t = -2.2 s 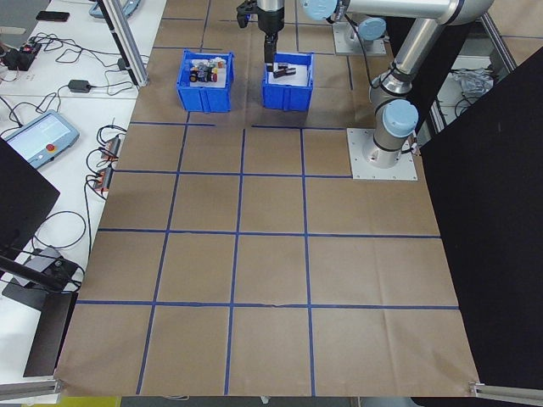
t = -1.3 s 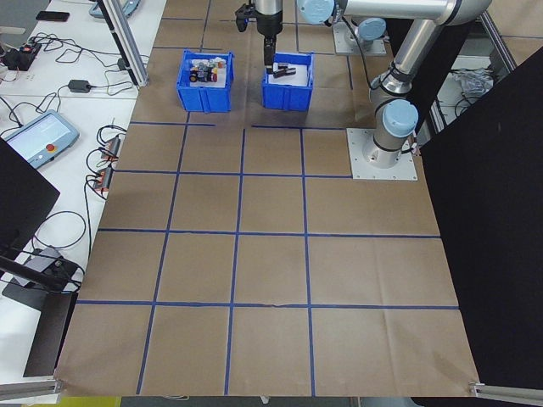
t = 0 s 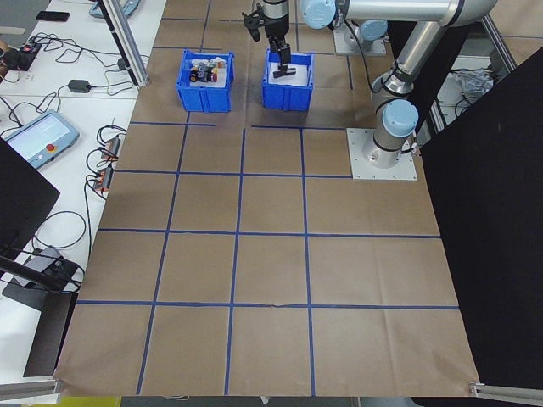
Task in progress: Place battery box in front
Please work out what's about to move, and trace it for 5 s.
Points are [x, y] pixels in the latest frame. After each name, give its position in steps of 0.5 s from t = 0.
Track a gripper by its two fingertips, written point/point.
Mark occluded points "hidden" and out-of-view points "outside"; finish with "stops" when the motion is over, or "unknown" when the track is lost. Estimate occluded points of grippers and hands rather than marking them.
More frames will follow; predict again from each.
blue bin with black batteries: [288, 81] [288, 81] [288, 81] [288, 81] [288, 81] [288, 81] [287, 81] [284, 81] [269, 96] [238, 92] [205, 86]
blue bin with colorful push buttons: [205, 81] [205, 81] [205, 81] [205, 81] [205, 81] [204, 81] [202, 70] [199, 42] [207, 11] hidden hidden
right gripper: [286, 66]/[275, 57] [312, 64]/[293, 59] [330, 66]/[305, 64] [329, 75]/[305, 73] [323, 75]/[306, 73] [316, 74]/[307, 73] [311, 73]/[307, 72] [311, 71]/[307, 70] [298, 86]/[293, 85] [266, 81]/[262, 80] [233, 74]/[228, 73]
left gripper: outside outside [218, 32]/[241, 37] [220, 60]/[243, 63] [221, 63]/[238, 66] [222, 65]/[231, 67] [221, 54]/[225, 54] [216, 22]/[221, 23] outside outside outside

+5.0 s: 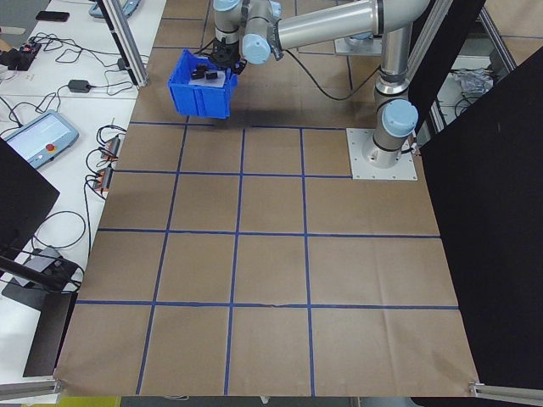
blue bin with black batteries: [203, 86] [194, 74] [192, 72] [195, 75] [199, 78] stops
blue bin with colorful push buttons: hidden [261, 1] [266, 9] [274, 22] [281, 35] [283, 47] [285, 57] [286, 64] [287, 70] stops
right gripper: [230, 74]/[226, 72] [220, 61]/[215, 59] [219, 57]/[210, 53] [224, 58]/[208, 50] [229, 59]/[208, 48] [240, 59]/[232, 49] [251, 60]/[250, 50] [261, 61]/[260, 52] [269, 63]/[269, 53] stops
left gripper: outside outside outside outside outside outside [305, 40]/[310, 41] [303, 48]/[312, 50] [302, 54]/[313, 57] outside outside

